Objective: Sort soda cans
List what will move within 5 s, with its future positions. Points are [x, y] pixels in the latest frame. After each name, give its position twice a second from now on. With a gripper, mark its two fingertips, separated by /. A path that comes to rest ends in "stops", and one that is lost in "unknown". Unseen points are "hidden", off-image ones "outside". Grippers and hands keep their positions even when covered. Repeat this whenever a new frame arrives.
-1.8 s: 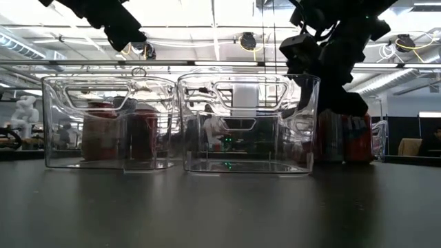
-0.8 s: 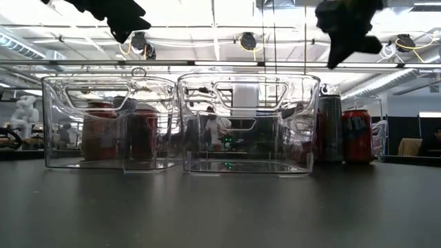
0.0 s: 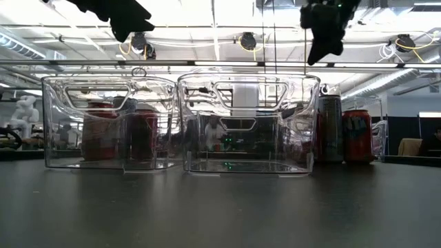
robot's right gripper: [307, 65]/[308, 66] [311, 85]/[312, 89] [302, 92]/[302, 99] [302, 105]/[301, 111] [302, 113]/[303, 117] [303, 112]/[304, 117] [306, 112]/[307, 118] [304, 112]/[308, 117] [310, 112]/[312, 117] [305, 111]/[306, 117] [314, 118]/[313, 123]

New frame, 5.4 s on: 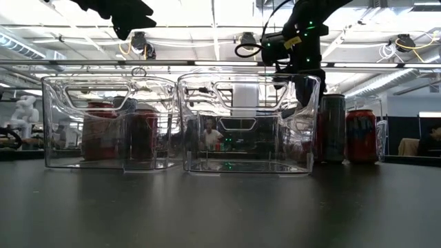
red cola can: [309, 136] [308, 136] [303, 122] [281, 92] [261, 72] [261, 103] [260, 128] stops
robot's right gripper: [309, 122]/[308, 124] [310, 122]/[309, 124] [310, 115]/[308, 118] [274, 74]/[277, 79] [269, 45]/[269, 55] [262, 69]/[260, 78] [262, 109]/[262, 113] [259, 109]/[263, 113] [260, 102]/[264, 107] [264, 42]/[270, 56] [319, 35]/[325, 55]

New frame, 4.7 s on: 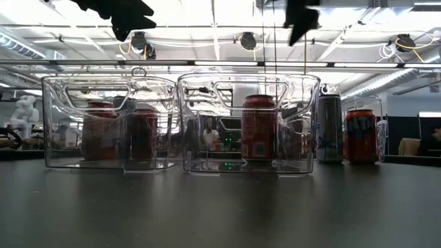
slim silver can: [329, 130] [329, 130] [329, 130] [329, 130] [329, 130] [319, 118] [279, 85] [224, 78] [213, 101] [201, 125] [199, 130]
robot's right gripper: [286, 30]/[291, 47] [325, 31]/[329, 54] [315, 42]/[327, 59] [316, 82]/[334, 90] [317, 103]/[334, 108] [319, 109]/[331, 111] [276, 55]/[286, 64] [214, 56]/[223, 64] [195, 94]/[205, 98] [191, 105]/[203, 107] [191, 102]/[203, 106]

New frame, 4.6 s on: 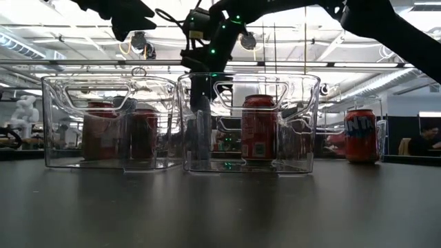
orange Fanta can: [361, 136] [361, 136] [361, 136] [361, 136] [361, 136] [361, 136] [361, 136] [361, 136] [361, 136] [368, 130] [382, 114]
robot's right gripper: [190, 103]/[202, 106] [191, 102]/[203, 105] [191, 102]/[203, 105] [193, 100]/[206, 104] [210, 75]/[222, 80] [259, 57]/[269, 60] [328, 71]/[348, 76] [350, 100]/[373, 102] [347, 118]/[370, 120] [350, 129]/[369, 129] [370, 105]/[391, 108]

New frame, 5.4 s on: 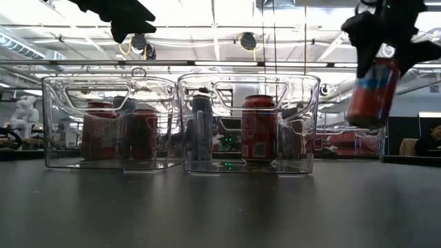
orange Fanta can: [373, 93] [384, 74] [440, 93] hidden hidden hidden hidden hidden hidden hidden hidden
robot's left gripper: [156, 29]/[155, 19] [156, 29]/[155, 19] [156, 29]/[155, 19] [156, 29]/[155, 19] [156, 30]/[155, 19] [156, 29]/[155, 19] [156, 30]/[156, 20] [156, 33]/[156, 23] [156, 36]/[157, 28] stops
robot's right gripper: [362, 79]/[385, 89] [368, 56]/[392, 69] outside outside outside [433, 3]/outside [357, 66]/[389, 69] [289, 93]/[311, 100] [286, 135]/[305, 137] [289, 122]/[290, 122] [305, 116]/[305, 116]

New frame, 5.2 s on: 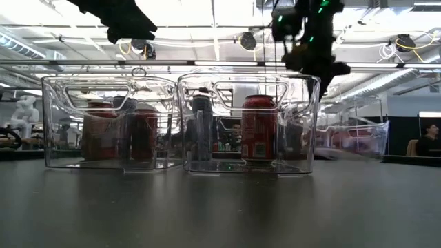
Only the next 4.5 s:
clear plastic bin: [340, 135] [362, 118] [371, 124] [381, 130] [379, 127] [385, 127] stops
robot's left gripper: [155, 37]/[157, 29] [156, 36]/[158, 28] [156, 36]/[158, 28] [156, 36]/[158, 28] [156, 36]/[158, 28] [156, 36]/[158, 28] [156, 36]/[158, 28] [156, 36]/[158, 28] [156, 35]/[158, 28] [160, 44]/[163, 37]
robot's right gripper: [315, 103]/[315, 103] [359, 70]/[359, 70] [392, 79]/[392, 79] [434, 86]/[434, 86] [439, 79]/[439, 79] outside outside [365, 21]/[364, 27] outside/[296, 3] [287, 45]/[287, 48]

